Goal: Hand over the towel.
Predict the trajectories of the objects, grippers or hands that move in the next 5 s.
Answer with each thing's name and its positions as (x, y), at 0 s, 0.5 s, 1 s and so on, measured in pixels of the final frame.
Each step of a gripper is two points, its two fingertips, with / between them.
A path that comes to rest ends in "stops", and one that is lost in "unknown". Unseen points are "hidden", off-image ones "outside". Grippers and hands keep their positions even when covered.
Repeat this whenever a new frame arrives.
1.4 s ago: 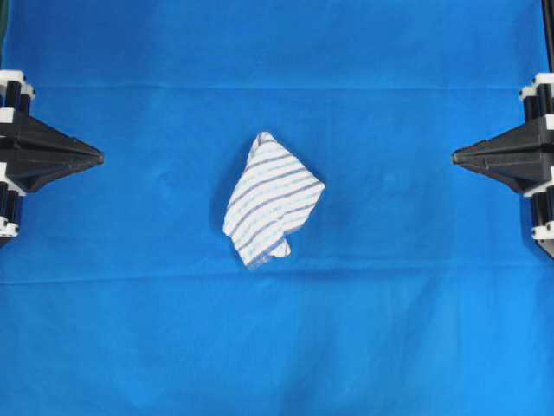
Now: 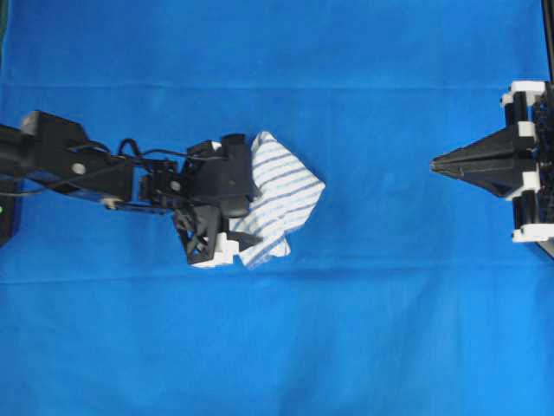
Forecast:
white towel with blue stripes: (271, 199) (284, 188) (296, 176) (305, 167) (297, 165) (289, 162) (281, 163) (275, 167) (271, 168) (275, 167) (316, 172)
robot's left gripper: (268, 190)/(271, 248) (274, 189)/(278, 240) (283, 194)/(284, 206) (283, 139)/(283, 156) (282, 135)/(282, 152) (282, 136)/(282, 153) (281, 136)/(282, 153) (281, 138)/(281, 155) (281, 135)/(282, 152) (253, 95)/(253, 177) (165, 82)/(160, 169)
robot's right gripper: (430, 188)/(428, 168) (422, 191)/(420, 171) (422, 191)/(419, 171) (422, 190)/(420, 170) (420, 189)/(418, 168) (346, 220)/(341, 143) (261, 225)/(258, 149) (247, 207)/(245, 168) (248, 203)/(246, 174) (259, 201)/(258, 172) (300, 201)/(298, 172)

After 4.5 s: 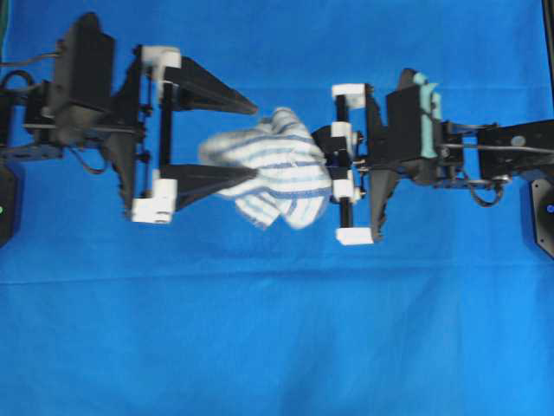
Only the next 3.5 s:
white towel with blue stripes: (274, 167) (316, 172) (299, 169) (283, 166) (269, 164) (259, 164) (263, 172) (264, 173)
robot's left gripper: (255, 95)/(255, 177) (165, 82)/(161, 169) (167, 85)/(163, 171) (168, 86)/(163, 172) (170, 87)/(166, 173) (170, 87)/(166, 172) (171, 87)/(166, 172) (174, 95)/(170, 178)
robot's right gripper: (258, 201)/(257, 172) (300, 201)/(298, 172) (288, 187)/(289, 161) (290, 189)/(292, 168) (297, 193)/(300, 172) (299, 198)/(306, 142) (335, 161)/(341, 88) (357, 160)/(362, 86)

